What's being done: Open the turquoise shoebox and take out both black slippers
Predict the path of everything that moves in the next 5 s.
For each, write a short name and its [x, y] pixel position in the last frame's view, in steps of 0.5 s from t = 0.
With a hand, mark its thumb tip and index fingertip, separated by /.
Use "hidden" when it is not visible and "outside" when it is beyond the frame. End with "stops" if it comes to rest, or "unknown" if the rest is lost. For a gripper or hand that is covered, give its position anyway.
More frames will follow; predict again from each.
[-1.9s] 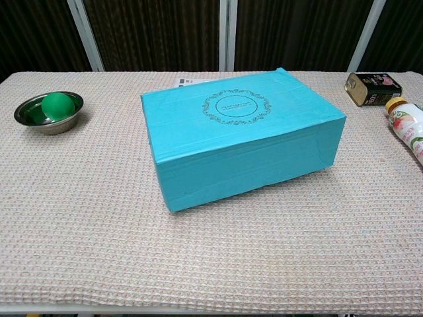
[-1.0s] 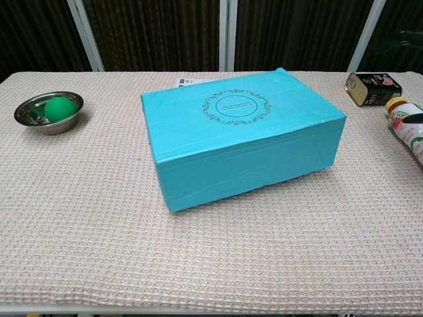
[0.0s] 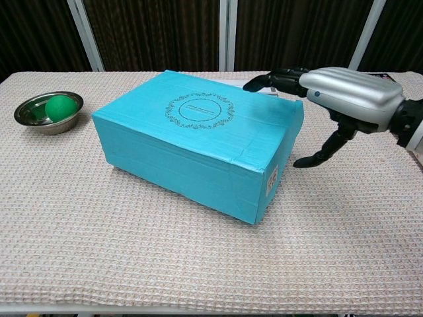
turquoise shoebox: [200, 141] [200, 141] [191, 132] [196, 106] [209, 111] [204, 119] [202, 124] stops
black slipper: hidden hidden hidden [210, 133] [217, 130] [217, 129] [217, 128] [217, 128] [217, 128] [212, 125] [220, 100]
right robot hand: [295, 164]/[245, 89] [293, 154]/[250, 91] [280, 123]/[256, 94] [281, 76]/[278, 49] [301, 39]/[303, 39] [312, 53]/[303, 18] [304, 88]/[280, 34] [276, 129]/[244, 87] [265, 132]/[243, 102] [258, 128]/[238, 101] [266, 97]/[249, 68]

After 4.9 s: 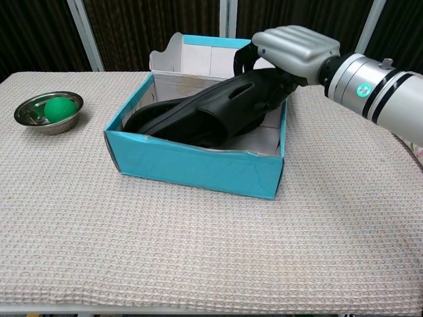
black slipper: [211, 112] [254, 52] [339, 48] [356, 72] [352, 81] [349, 83] [349, 83] [349, 83] [342, 93] [340, 97] [340, 97]
black slipper: [195, 122] [197, 121] [198, 120] [198, 120] [198, 120] [198, 120] [198, 120] [198, 120] [193, 101] [117, 38] [38, 74]
left robot hand: outside outside outside outside outside [109, 81]/[138, 33] [161, 116]/[189, 75] [167, 132]/[193, 103] [168, 119]/[186, 84] [80, 39]/[103, 17] outside
right robot hand: [256, 108]/[238, 79] [305, 53]/[295, 25] [388, 56]/[389, 23] [399, 72]/[404, 21] outside outside outside outside outside outside outside

